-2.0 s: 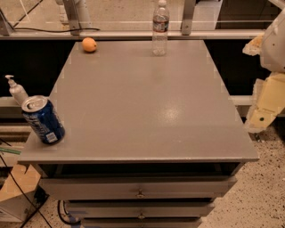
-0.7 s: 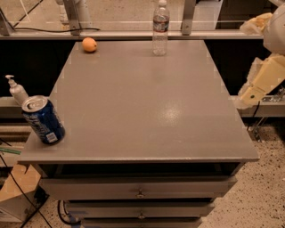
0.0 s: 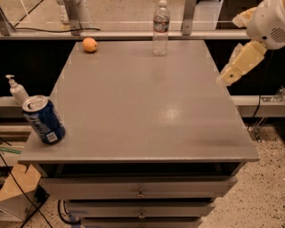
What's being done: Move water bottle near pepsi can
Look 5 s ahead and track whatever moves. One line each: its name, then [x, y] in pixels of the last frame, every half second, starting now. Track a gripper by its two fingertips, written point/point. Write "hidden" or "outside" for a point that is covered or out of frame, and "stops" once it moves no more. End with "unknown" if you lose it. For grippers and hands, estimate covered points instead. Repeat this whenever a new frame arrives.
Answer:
robot gripper: [220, 82]/[234, 21] [216, 81]/[233, 21] [199, 69]/[223, 15] [181, 57]/[209, 10] [170, 50]/[196, 11] [163, 49]/[190, 14] [158, 48]/[184, 17] [154, 46]/[178, 20] [149, 44]/[171, 22] [146, 41]/[166, 24] [145, 37]/[164, 23]

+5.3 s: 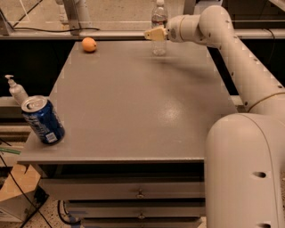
clear plastic water bottle: [159, 28] [160, 26] [161, 24] [157, 24] [146, 28] [134, 32] [127, 34] [121, 36] [108, 41] [93, 49] [83, 60]
robot gripper: [145, 35]/[163, 23] [149, 29]/[162, 20] [151, 27]/[162, 17] [146, 28]/[158, 16] [135, 32]/[147, 18] [124, 37]/[136, 20] [117, 40]/[129, 22] [111, 42]/[124, 23] [97, 47]/[112, 28] [81, 55]/[97, 36] [71, 64]/[88, 46]

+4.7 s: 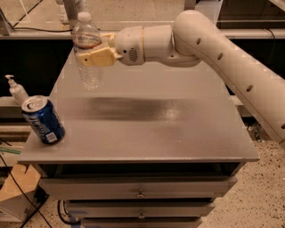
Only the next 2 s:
clear plastic water bottle: [88, 53] [81, 63] [77, 74] [79, 83] [81, 86]
robot gripper: [77, 58]/[93, 39] [69, 68]/[86, 50] [65, 78]/[82, 61] [67, 88]/[82, 68] [69, 95]/[83, 71]

